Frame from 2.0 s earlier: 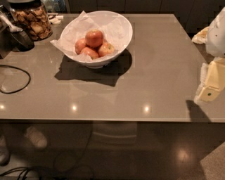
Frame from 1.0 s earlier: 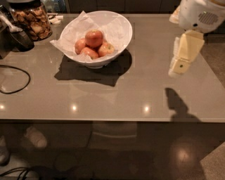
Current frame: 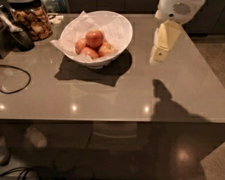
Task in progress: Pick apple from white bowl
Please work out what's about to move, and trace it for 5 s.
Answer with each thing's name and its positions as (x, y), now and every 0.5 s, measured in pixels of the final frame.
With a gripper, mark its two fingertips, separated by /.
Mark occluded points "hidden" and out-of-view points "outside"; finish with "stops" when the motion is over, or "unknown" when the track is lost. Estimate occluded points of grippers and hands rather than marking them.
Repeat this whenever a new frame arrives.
robot gripper: (154, 63)/(156, 16) (142, 57)/(146, 13) (129, 52)/(135, 11) (117, 47)/(125, 7) (105, 40)/(114, 4) (100, 37)/(109, 4) (95, 35)/(104, 4) (92, 36)/(102, 9) (91, 39)/(101, 15) (91, 40)/(100, 18) (91, 42)/(100, 21)

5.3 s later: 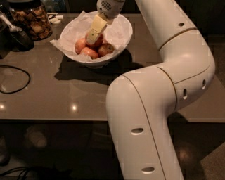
red apple: (94, 38) (94, 38) (94, 38) (94, 38) (94, 38) (94, 38) (94, 38) (93, 35) (92, 27) (92, 21) (92, 19)
robot gripper: (90, 43)/(99, 23) (89, 44)/(99, 26) (88, 45)/(97, 28) (86, 47)/(96, 30) (87, 48)/(96, 31) (89, 48)/(96, 34) (90, 47)/(96, 35) (89, 44)/(95, 31) (89, 37)/(95, 22) (90, 33)/(94, 16) (91, 32)/(95, 13)

